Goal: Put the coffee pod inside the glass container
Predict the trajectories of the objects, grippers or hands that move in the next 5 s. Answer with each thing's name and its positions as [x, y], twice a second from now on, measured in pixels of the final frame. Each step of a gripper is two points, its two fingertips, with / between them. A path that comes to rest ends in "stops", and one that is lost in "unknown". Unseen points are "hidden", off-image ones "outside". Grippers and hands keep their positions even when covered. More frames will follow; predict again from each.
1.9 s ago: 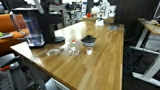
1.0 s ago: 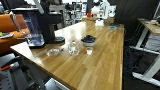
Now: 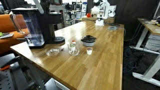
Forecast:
gripper: outside outside outside outside outside outside outside [59, 3]/[61, 3] [75, 9]/[77, 8] [76, 9]/[77, 8] [77, 9]/[78, 8]

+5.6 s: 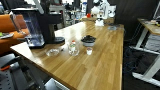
gripper: [77, 6]/[79, 6] [75, 8]/[75, 7] [75, 19]/[76, 17] [79, 24]/[78, 21] [79, 23]/[78, 20] [79, 28]/[79, 25] [85, 34]/[84, 30] [87, 37]/[86, 33] [87, 38]/[86, 34] [89, 45]/[87, 41] [90, 50]/[88, 45]

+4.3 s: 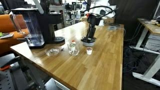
white coffee pod with orange rim: [89, 51] [89, 51] [90, 51] [90, 51] [90, 51] [89, 44] [84, 33] [77, 33] [73, 35] [71, 36] [72, 39]
gripper: [88, 43]/[87, 39] [90, 49]/[88, 44] [91, 53]/[89, 47] [90, 52]/[88, 48] [91, 52]/[90, 50] [89, 45]/[89, 42] [85, 33]/[84, 31] [77, 34]/[76, 32] [72, 34]/[72, 32] [71, 38]/[71, 35] [71, 42]/[72, 39]

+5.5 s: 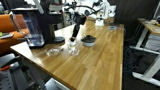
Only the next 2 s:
white coffee pod with orange rim: [73, 41] [73, 43] [73, 46] stops
gripper: [72, 42]/[73, 39] [73, 42]/[73, 38] [73, 42]/[73, 38] [72, 42]/[72, 38] [64, 36]/[65, 32]

